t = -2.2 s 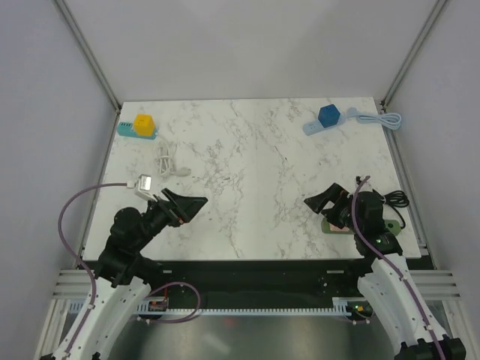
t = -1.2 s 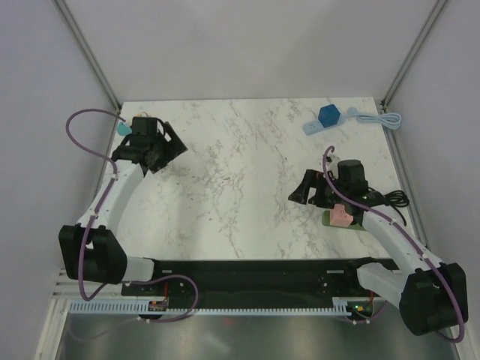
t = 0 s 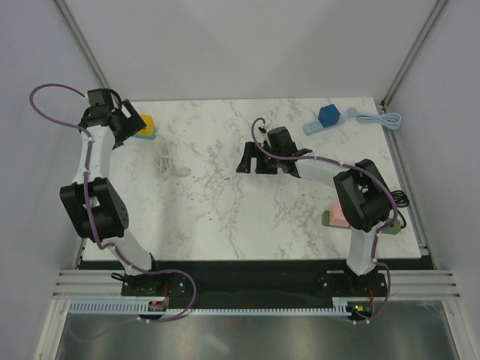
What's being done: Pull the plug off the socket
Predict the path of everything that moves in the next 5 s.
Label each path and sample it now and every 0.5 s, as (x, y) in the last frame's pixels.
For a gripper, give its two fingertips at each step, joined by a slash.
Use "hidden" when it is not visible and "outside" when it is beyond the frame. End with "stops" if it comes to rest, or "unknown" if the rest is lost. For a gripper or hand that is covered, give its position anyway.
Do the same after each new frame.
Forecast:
yellow cube plug: (144, 124) (144, 124) (144, 124) (144, 124) (145, 125) (152, 135) (181, 169) (200, 186) (203, 185) stops
teal power strip: (137, 130) (137, 130) (137, 130) (137, 130) (138, 131) (144, 141) (173, 174) (189, 189) (192, 188) stops
robot's left gripper: (124, 142)/(144, 128) (129, 133)/(147, 120) (132, 128)/(153, 122) (131, 123)/(152, 120) (136, 124)/(151, 121) (141, 131)/(157, 129) (174, 169)/(191, 166) (190, 191)/(207, 188) (188, 178)/(196, 175) (186, 169)/(187, 168) (188, 175)/(188, 175)
robot's right gripper: (239, 170)/(257, 171) (233, 163)/(250, 163) (233, 164)/(250, 164) (232, 166)/(249, 166) (233, 169)/(250, 169) (235, 176)/(252, 175) (237, 191)/(255, 189) (245, 201)/(263, 198) (241, 187)/(260, 182) (209, 170)/(233, 165) (200, 171)/(224, 172)

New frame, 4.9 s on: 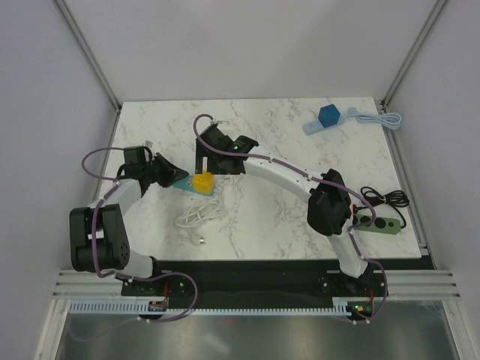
robot's right gripper: (201, 170)/(226, 171) (194, 175)/(218, 178) (194, 177)/(217, 181) (193, 179)/(215, 182) (194, 180)/(213, 183) (194, 180)/(213, 182) (195, 179)/(213, 181) (195, 179)/(213, 181) (194, 177)/(212, 179) (194, 176)/(212, 178) (193, 174)/(211, 175)

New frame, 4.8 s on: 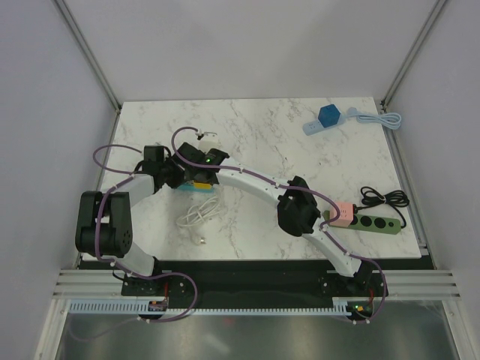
yellow cube plug: (203, 178) (204, 178) (211, 177) (212, 175) (209, 175) (206, 178) (204, 178) (205, 174) (209, 166) (216, 170) (221, 166)
teal power strip: (193, 184) (193, 187) (196, 184) (197, 181) (194, 181) (190, 182) (188, 177) (188, 173) (192, 165) (198, 168) (199, 171)
robot's left gripper: (191, 178)/(191, 178) (190, 179)/(190, 179) (178, 177)/(189, 166) (177, 182)/(187, 169) (179, 195)/(190, 181) (181, 191)/(189, 179) (183, 183)/(188, 177) (188, 181)/(193, 175) (185, 171)/(191, 165) (192, 174)/(198, 168) (187, 180)/(193, 174)
robot's right gripper: (193, 174)/(211, 176) (194, 176)/(212, 177) (202, 174)/(220, 176) (204, 168)/(221, 171) (200, 167)/(217, 170) (198, 173)/(214, 177) (197, 173)/(213, 178) (202, 169)/(218, 174) (202, 158)/(218, 164) (213, 162)/(227, 170) (220, 156)/(232, 165)

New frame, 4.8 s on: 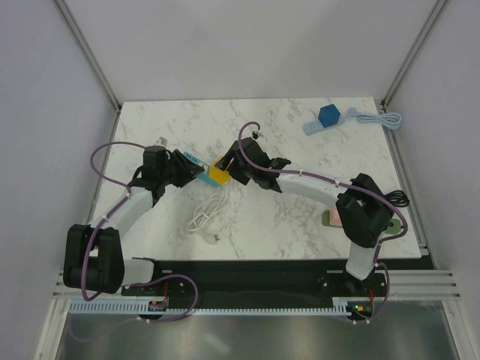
yellow cube plug: (221, 172) (222, 152) (236, 174) (243, 196) (245, 198) (252, 199) (252, 199) (252, 199) (252, 199) (253, 197) (250, 188)
teal power strip: (202, 169) (192, 174) (191, 175) (193, 175) (194, 175) (197, 174) (194, 165) (187, 169) stops
robot's left gripper: (195, 175)/(201, 169) (183, 180)/(189, 174) (184, 177)/(190, 173) (188, 179)/(193, 175) (189, 179)/(194, 174) (192, 177)/(196, 173) (188, 167)/(192, 163) (165, 167)/(179, 157) (190, 160)/(207, 154) (207, 169)/(222, 167) (212, 169)/(226, 168)
robot's right gripper: (218, 164)/(232, 172) (220, 140)/(232, 150) (235, 168)/(249, 172) (239, 197)/(253, 198) (239, 195)/(252, 196) (248, 188)/(268, 187) (266, 185)/(288, 180) (274, 201)/(295, 196) (254, 207)/(275, 202) (247, 203)/(267, 200) (248, 190)/(265, 190)

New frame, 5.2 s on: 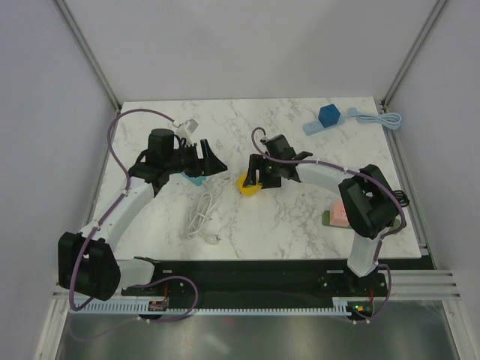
yellow cube plug: (249, 184) (234, 175) (235, 173) (235, 173) hidden (233, 171) stops
pink cube plug: (341, 214) (341, 214) (341, 214) (341, 214) (341, 214) (340, 214) (326, 212) (292, 209) (284, 209) stops
green power strip: (361, 223) (361, 223) (361, 223) (361, 223) (361, 223) (360, 223) (347, 222) (314, 218) (307, 218) stops
robot's left gripper: (212, 169)/(226, 168) (212, 168)/(227, 167) (213, 169)/(227, 168) (248, 187)/(259, 190) (303, 209)/(312, 215) (298, 214)/(309, 220) (289, 213)/(302, 220) (281, 206)/(296, 214) (273, 204)/(292, 214) (272, 200)/(293, 210) (276, 202)/(296, 212)
robot's right gripper: (245, 186)/(261, 187) (230, 172)/(246, 176) (249, 158)/(270, 159) (323, 172)/(347, 181) (372, 202)/(372, 202) (356, 213)/(356, 213) (338, 213)/(338, 213) (302, 211)/(302, 211) (316, 188)/(334, 203) (327, 198)/(342, 220) (327, 201)/(337, 223)

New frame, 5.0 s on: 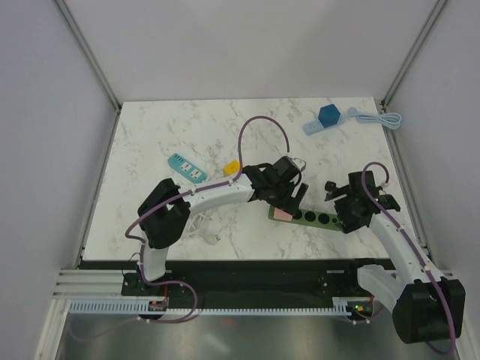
pink cube plug: (283, 209) (283, 209) (283, 209) (283, 209) (282, 208) (281, 208) (286, 217) (290, 229) (292, 230) (291, 230) hidden
robot's left gripper: (276, 202)/(296, 212) (277, 202)/(296, 212) (277, 202)/(296, 212) (277, 202)/(296, 211) (274, 202)/(293, 212) (274, 203)/(293, 213) (280, 204)/(298, 215) (280, 198)/(299, 211) (278, 219)/(302, 228) (283, 213)/(300, 232) (287, 221)/(299, 243)
robot's right gripper: (326, 201)/(336, 223) (321, 210)/(328, 228) (320, 213)/(326, 229) (320, 213)/(326, 228) (319, 209)/(325, 227) (320, 207)/(325, 222) (323, 204)/(331, 217) (322, 202)/(333, 212) (323, 202)/(333, 212) (319, 202)/(330, 212) (318, 203)/(328, 212)

